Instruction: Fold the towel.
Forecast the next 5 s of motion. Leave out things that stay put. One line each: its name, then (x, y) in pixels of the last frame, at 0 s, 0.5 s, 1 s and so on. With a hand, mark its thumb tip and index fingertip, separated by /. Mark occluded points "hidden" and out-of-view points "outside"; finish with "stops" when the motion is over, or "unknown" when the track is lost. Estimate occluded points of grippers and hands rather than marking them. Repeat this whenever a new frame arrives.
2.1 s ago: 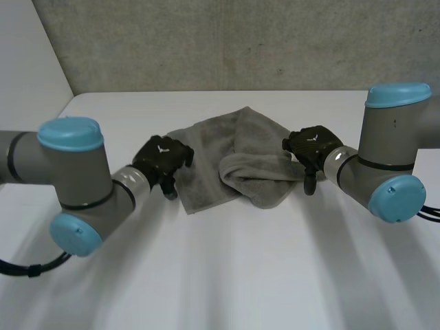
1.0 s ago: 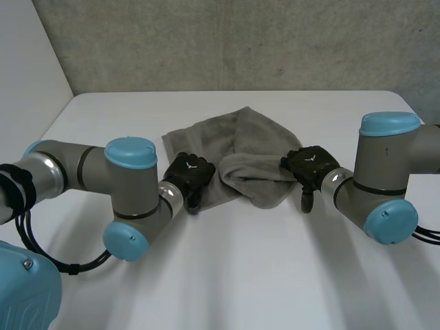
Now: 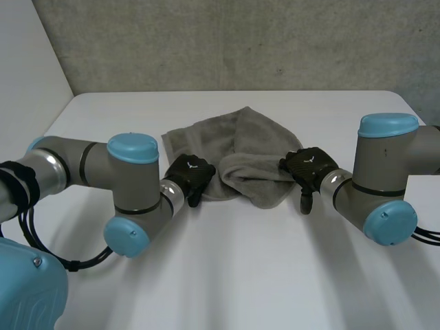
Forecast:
grey towel: (236, 159) (236, 158) (230, 166) (229, 168) (229, 168) (229, 168) (229, 167) (229, 168) (240, 173) (260, 182) (266, 186)
left robot hand: (192, 205)/(203, 190) (187, 201)/(197, 187) (184, 221)/(196, 208) (163, 208)/(178, 188) (179, 237)/(201, 200) (185, 231)/(204, 200) (186, 224)/(203, 201) (185, 216)/(201, 196) (165, 194)/(181, 172) (136, 173)/(150, 151) (131, 177)/(145, 155)
right robot hand: (306, 212)/(281, 168) (307, 212)/(282, 168) (306, 213)/(281, 169) (302, 211)/(276, 166) (301, 213)/(275, 167) (301, 212)/(274, 168) (298, 208)/(272, 163) (288, 195)/(265, 158) (309, 172)/(293, 152) (370, 169)/(353, 143) (355, 199)/(325, 159)

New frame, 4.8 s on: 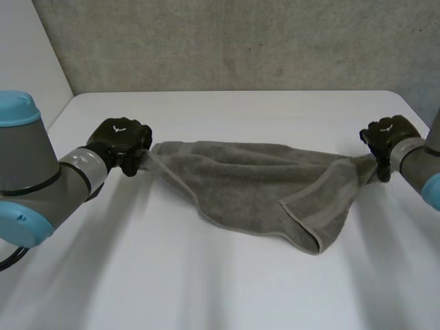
grey towel: (265, 186) (267, 186) (267, 186) (267, 186) (267, 186) (267, 186) (267, 186) (267, 186) (265, 185) (268, 160) (260, 114)
left robot hand: (129, 175)/(143, 153) (134, 181)/(148, 158) (135, 187)/(151, 164) (135, 187)/(151, 164) (135, 187)/(151, 164) (136, 187)/(151, 164) (136, 188)/(151, 165) (136, 190)/(152, 166) (136, 188)/(151, 165) (108, 144)/(122, 119) outside
right robot hand: (384, 180)/(363, 140) (312, 227)/(268, 189) (307, 225)/(269, 200) (304, 222)/(273, 199) (312, 221)/(281, 196) (324, 219)/(290, 192) (323, 215)/(292, 192) (322, 211)/(295, 192) (319, 199)/(298, 183) (387, 127)/(370, 106) outside

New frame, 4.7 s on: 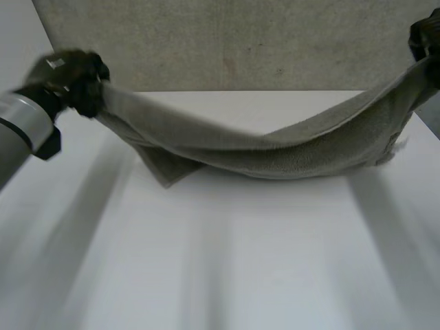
grey towel: (269, 144) (253, 94) (241, 75) (246, 156) (251, 159) (247, 165) (249, 166) (263, 171) (285, 175) (307, 178) (269, 177)
left robot hand: (89, 115)/(102, 88) outside outside (102, 148)/(116, 127) (85, 148)/(97, 124) (126, 141)/(132, 124) (145, 143)/(150, 104) (149, 152)/(154, 95) (143, 165)/(149, 101) (136, 178)/(143, 107) (135, 176)/(142, 105)
right robot hand: (433, 82)/(417, 58) outside outside (390, 149)/(366, 127) (414, 153)/(389, 127) (366, 146)/(352, 125) (361, 148)/(346, 113) (379, 156)/(363, 117) (409, 163)/(396, 133) (439, 169)/(430, 148) (234, 159)/(217, 144)

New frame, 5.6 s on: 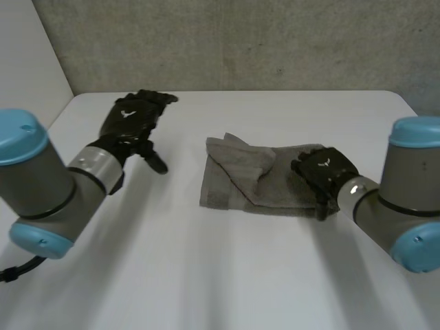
grey towel: (268, 178) (268, 178) (267, 178) (266, 179) (266, 179) (266, 179) (262, 183) (251, 193) (240, 204) (242, 206) (240, 213)
left robot hand: (164, 171)/(177, 99) (230, 192)/(253, 134) (230, 193)/(250, 159) (202, 191)/(218, 169) (198, 202)/(220, 166) (200, 209)/(223, 175) (202, 214)/(220, 190) (190, 230)/(210, 204) (175, 248)/(197, 218) (170, 239)/(197, 201) (155, 189)/(179, 118)
right robot hand: (321, 219)/(294, 167) (325, 225)/(298, 171) (327, 227)/(300, 173) (329, 226)/(303, 172) (334, 223)/(310, 172) (334, 224)/(310, 174) (333, 226)/(311, 183) (327, 233)/(305, 194) (318, 243)/(294, 204) (322, 245)/(298, 210) (285, 203)/(262, 167)

